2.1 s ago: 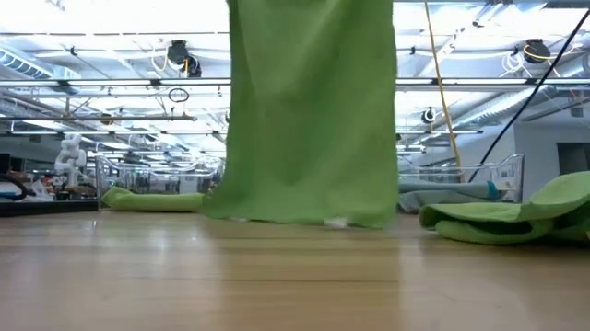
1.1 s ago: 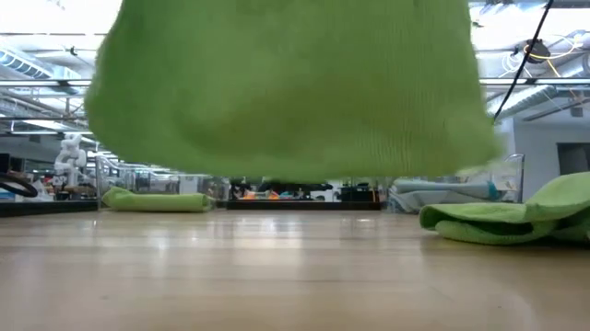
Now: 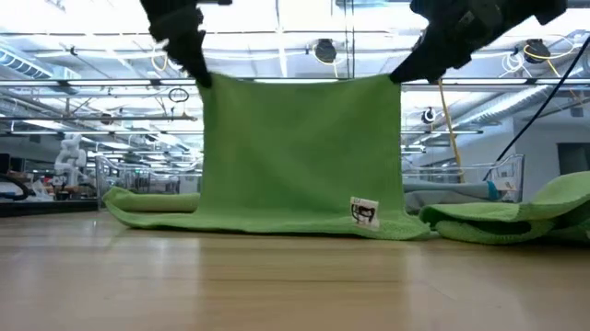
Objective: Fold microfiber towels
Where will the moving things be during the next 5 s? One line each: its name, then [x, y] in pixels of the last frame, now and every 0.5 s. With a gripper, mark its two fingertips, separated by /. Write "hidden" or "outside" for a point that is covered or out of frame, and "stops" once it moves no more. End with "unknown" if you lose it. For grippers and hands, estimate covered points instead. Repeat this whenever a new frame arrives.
green towel with white tag: [297, 165] [294, 175] [292, 184] [290, 191] [288, 194] [274, 208] [263, 214] stops
robot's left gripper: [209, 86]/[209, 86] [186, 140]/[186, 140] [177, 143]/[177, 144] [174, 165]/[174, 165] [168, 169]/[167, 170] [164, 170]/[163, 172] [162, 171]/[155, 174] [185, 130]/[183, 130] [180, 164]/[179, 164] [159, 167]/[152, 171] [123, 180]/[109, 188]
robot's right gripper: [390, 77]/[390, 77] [403, 93]/[403, 93] [411, 119]/[411, 119] [417, 159]/[417, 159] [424, 161]/[424, 161] [440, 138]/[425, 154] [424, 137]/[410, 154] [390, 151]/[387, 158] [378, 214]/[377, 215] [404, 237]/[403, 238] [396, 172]/[395, 173]

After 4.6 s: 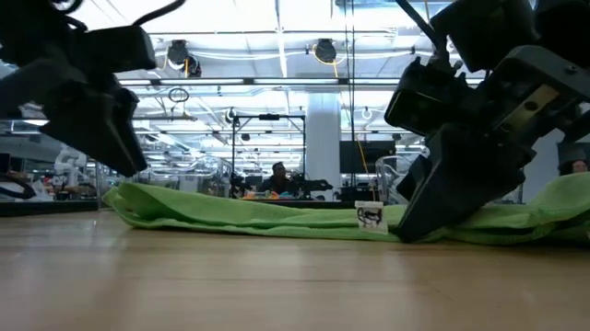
green towel with white tag: [263, 217] [263, 217] [263, 217] [265, 222] [267, 222] [267, 222] [259, 221] [249, 221] stops
robot's left gripper: [147, 169]/[137, 174] [115, 190]/[103, 198] [131, 186]/[129, 188] [96, 210]/[94, 212] [89, 194]/[73, 192] [213, 155]/[214, 154] [197, 233]/[197, 238] [208, 170]/[206, 172] [181, 174]/[182, 176] [203, 182]/[203, 185] [191, 204]/[192, 206]
robot's right gripper: [405, 234]/[404, 235] [386, 168]/[385, 169] [398, 235]/[397, 236] [416, 247]/[415, 247] [433, 205]/[431, 205] [363, 181]/[363, 182] [376, 224]/[376, 224] [347, 169]/[346, 170] [365, 175]/[364, 175] [352, 174]/[351, 174] [352, 173]/[351, 173]

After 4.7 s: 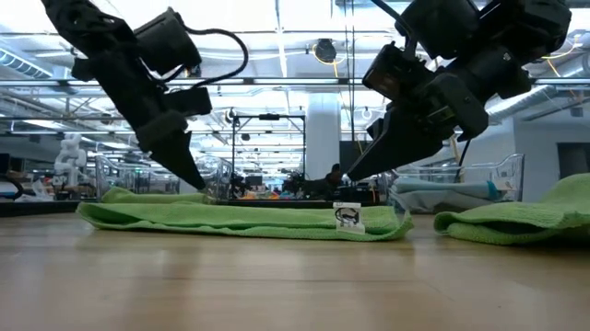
green towel with white tag: [245, 221] [245, 221] [245, 221] [227, 224] [200, 229] stops
robot's left gripper: [200, 186]/[202, 188] [192, 189]/[196, 187] [176, 177]/[179, 173] [128, 238]/[129, 242] [115, 166]/[111, 164] [129, 139]/[131, 134] [120, 158]/[125, 153] [81, 214]/[85, 215] [73, 220]/[77, 222] [76, 217]/[80, 220] [95, 180]/[106, 173]
robot's right gripper: [353, 176]/[352, 176] [330, 154]/[330, 154] [283, 140]/[282, 142] [317, 227]/[317, 227] [222, 140]/[223, 141] [214, 114]/[223, 127] [186, 175]/[203, 187] [196, 193]/[216, 203] [188, 200]/[206, 212] [190, 206]/[191, 207] [198, 215]/[198, 215]

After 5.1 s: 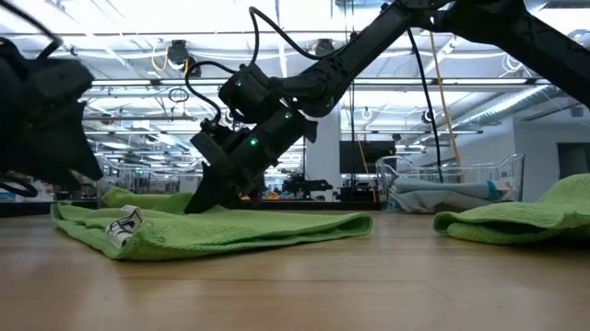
green towel with white tag: [197, 231] [197, 231] [196, 231] [200, 225] [231, 199] [261, 173] [278, 173] [295, 173] [296, 178] [297, 184] [290, 213]
robot's left gripper: [83, 187]/[101, 177] [25, 214]/[78, 202] [56, 222]/[80, 216] [90, 208]/[91, 208] [147, 151]/[147, 151] [186, 105]/[186, 105] [200, 114]/[200, 114] [206, 139]/[206, 139] [206, 150]/[206, 151] [209, 149]/[209, 149] [204, 160]/[203, 159]
robot's right gripper: [197, 215]/[197, 215] [197, 215]/[197, 215] [197, 214]/[197, 214] [209, 204]/[209, 204] [253, 160]/[253, 160] [304, 123]/[304, 123] [336, 121]/[336, 121] [349, 113]/[349, 113] [345, 144]/[345, 145] [354, 143]/[354, 145] [372, 140]/[363, 157]

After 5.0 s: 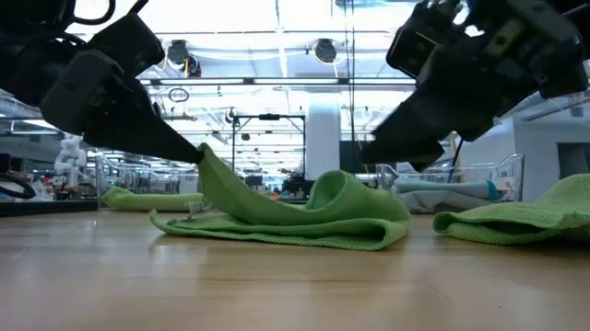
green towel with white tag: [290, 213] [288, 217] [288, 218] [285, 221] [281, 223] [280, 223] [280, 223] [289, 223] [291, 221] [290, 218] [294, 195]
robot's left gripper: [204, 160]/[203, 159] [189, 124]/[183, 113] [227, 131]/[232, 118] [219, 219]/[221, 217] [219, 221]/[220, 219] [223, 195]/[224, 192] [280, 146]/[283, 142] [271, 229]/[276, 230] [270, 237]/[274, 239] [274, 210]/[277, 212] [282, 124]/[292, 121]
robot's right gripper: [372, 140]/[363, 157] [354, 126]/[350, 145] [317, 157]/[318, 164] [296, 180]/[296, 183] [336, 221]/[335, 222] [383, 136]/[378, 139] [426, 187]/[394, 170] [414, 247]/[375, 213] [401, 249]/[368, 219] [378, 233]/[376, 231] [336, 168]/[336, 168]

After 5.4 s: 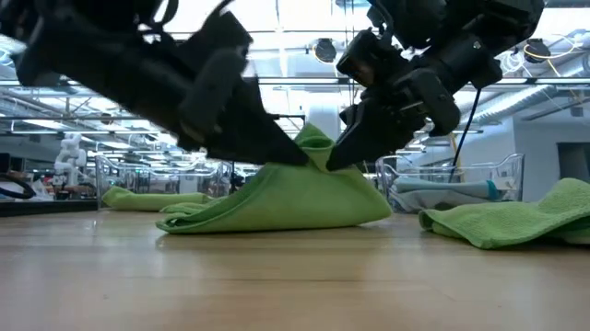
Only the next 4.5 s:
green towel with white tag: [290, 195] [288, 193] [248, 170] [209, 147] [196, 148] [190, 155] [184, 160] [182, 168] [180, 174] [178, 177]
robot's left gripper: [280, 160]/[305, 157] [291, 200]/[310, 202] [289, 204]/[289, 204] [231, 141]/[231, 141] [209, 82]/[209, 82] [192, 132]/[192, 132] [196, 151]/[195, 151] [195, 151]/[194, 152] [187, 164]/[186, 165] [185, 149]/[177, 160]
robot's right gripper: [326, 166]/[325, 166] [322, 163]/[322, 163] [328, 160]/[327, 160] [350, 115]/[345, 117] [359, 130]/[356, 128] [351, 122]/[349, 120] stops

